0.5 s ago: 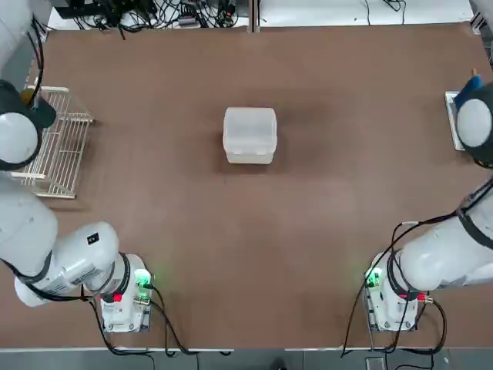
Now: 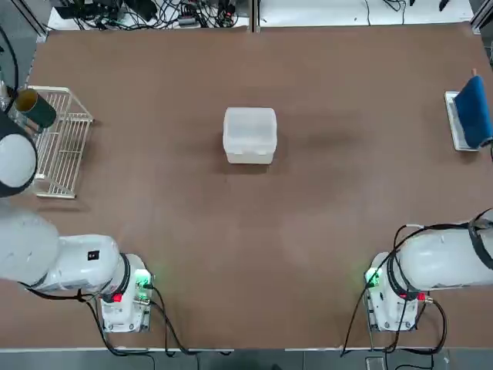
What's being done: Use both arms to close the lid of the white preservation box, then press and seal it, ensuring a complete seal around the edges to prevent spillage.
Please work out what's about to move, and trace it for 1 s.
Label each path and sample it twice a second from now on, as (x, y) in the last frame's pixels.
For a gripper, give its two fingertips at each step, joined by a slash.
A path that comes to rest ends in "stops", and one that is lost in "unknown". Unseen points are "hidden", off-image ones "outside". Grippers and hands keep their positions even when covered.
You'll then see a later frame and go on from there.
right gripper: (411, 5)/(441, 11) (418, 13)/(448, 15) (419, 11)/(448, 12)

